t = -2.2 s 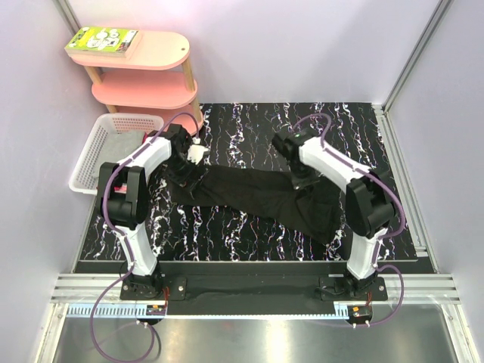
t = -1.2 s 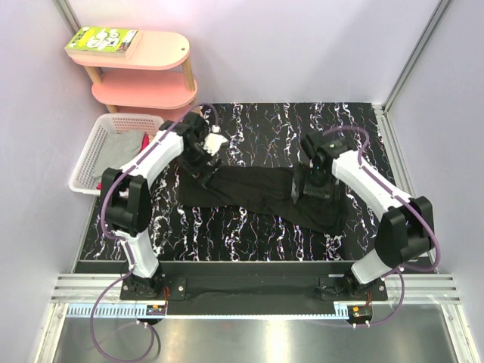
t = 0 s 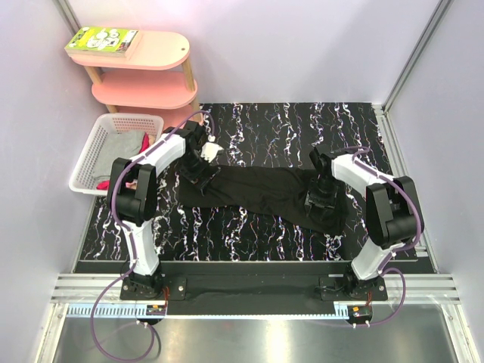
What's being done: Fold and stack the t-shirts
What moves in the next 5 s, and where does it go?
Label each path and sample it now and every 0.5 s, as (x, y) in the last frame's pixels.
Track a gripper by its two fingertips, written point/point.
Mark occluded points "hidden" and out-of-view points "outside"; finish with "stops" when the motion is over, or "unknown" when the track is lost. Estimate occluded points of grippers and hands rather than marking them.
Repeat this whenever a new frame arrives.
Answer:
robot's left gripper: (189, 181)/(205, 194) (186, 182)/(202, 195) (181, 186)/(198, 198) (180, 186)/(197, 198) (181, 182)/(197, 193) stops
robot's right gripper: (309, 214)/(320, 218) (316, 214)/(316, 214) (321, 203)/(321, 203) (320, 179)/(330, 184) (318, 215)/(327, 222) (320, 221)/(331, 229) (329, 218)/(337, 225) (328, 219)/(335, 224) (324, 216)/(334, 225) (325, 223)/(334, 230) (332, 211)/(332, 211)

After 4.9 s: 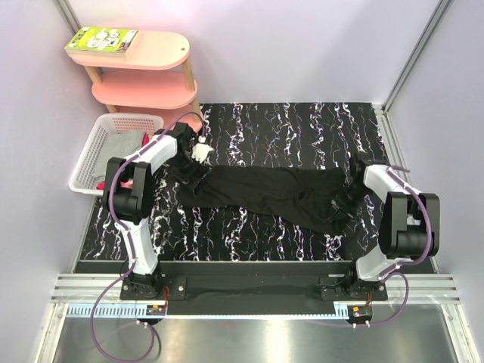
black t-shirt: (269, 194) (269, 194) (269, 194) (269, 194) (268, 193) (265, 187) (267, 181) (275, 180) stops
robot's left gripper: (180, 182)/(196, 194) (180, 182)/(196, 194) (179, 182)/(195, 194) (199, 165)/(214, 179) (205, 175)/(219, 189) (198, 195)/(211, 210) (230, 207)/(242, 223) (248, 204)/(260, 216) (200, 158)/(217, 165) (175, 163)/(195, 168) (159, 175)/(183, 182)
robot's right gripper: (331, 219)/(331, 219) (336, 173)/(336, 173) (331, 151)/(349, 166) (314, 195)/(330, 211) (312, 191)/(329, 206) (307, 162)/(322, 177) (296, 126)/(305, 142) (295, 114)/(301, 131) (292, 102)/(307, 116) (251, 230)/(274, 217) (253, 265)/(270, 244)

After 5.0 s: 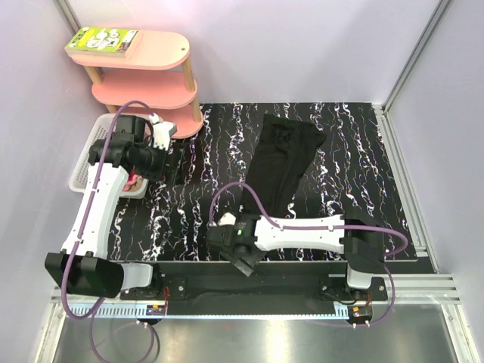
black t-shirt: (275, 180) (275, 180) (275, 180) (275, 180) (275, 180) (275, 180) (275, 180) (275, 180) (268, 195) stops
robot's left gripper: (159, 175)/(183, 182) (157, 188)/(180, 196) (155, 191)/(177, 201) (155, 192)/(177, 202) (155, 194)/(178, 204) (156, 195)/(178, 204) (157, 195)/(179, 204) stops
robot's right gripper: (253, 265)/(270, 244) (239, 260)/(252, 246) (237, 261)/(249, 247) (247, 255)/(261, 243) (253, 252)/(265, 241) (246, 248)/(258, 238) (249, 242)/(258, 235) (251, 241)/(251, 241) (243, 261)/(243, 261) (249, 251)/(249, 251) (266, 211)/(266, 211)

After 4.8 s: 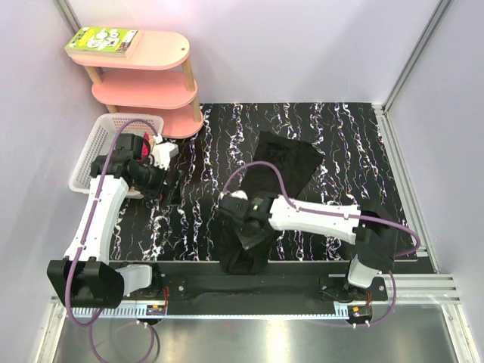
black t-shirt: (267, 200) (271, 189) (272, 185) stops
robot's right gripper: (250, 244)/(250, 244) (263, 196)/(273, 193) (267, 168)/(292, 164) (254, 203)/(276, 198) (244, 205)/(259, 197) (247, 210)/(257, 205) (247, 211)/(259, 205) (256, 216)/(256, 216) (257, 210)/(260, 208) (247, 209)/(262, 202) (251, 209)/(255, 207)

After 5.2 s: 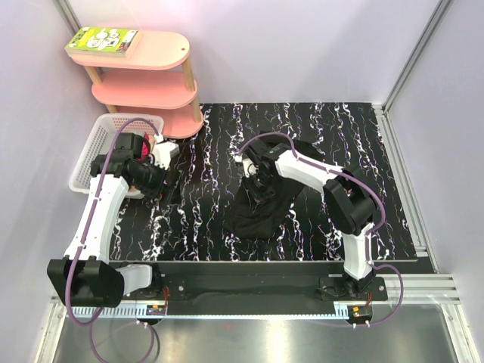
black t-shirt: (272, 185) (272, 183) (272, 183) (272, 183) (273, 183) (274, 181) (276, 177) stops
robot's right gripper: (253, 211)/(254, 211) (262, 195)/(262, 195) (261, 196)/(276, 194) (261, 189)/(282, 186) (266, 201)/(271, 201) (265, 191)/(265, 191) (269, 194)/(269, 194) (276, 190)/(292, 188) (271, 170)/(296, 163) (255, 235)/(269, 215) (260, 235)/(271, 217)

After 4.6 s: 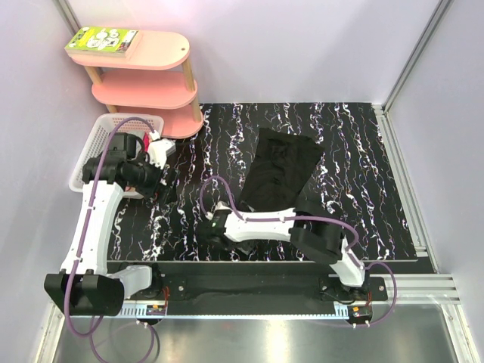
black t-shirt: (278, 175) (278, 175) (278, 175) (277, 175) (274, 186) (271, 197) (267, 202) (269, 197) (269, 191) (268, 185) (268, 187)
robot's right gripper: (258, 238)/(270, 218) (265, 232)/(275, 215) (263, 227)/(273, 215) (260, 221)/(263, 217) (266, 222)/(266, 222) (246, 250)/(246, 250) (270, 207)/(270, 207) (281, 188)/(283, 187) (276, 171)/(298, 167) (257, 156)/(278, 162) (246, 182)/(263, 194)

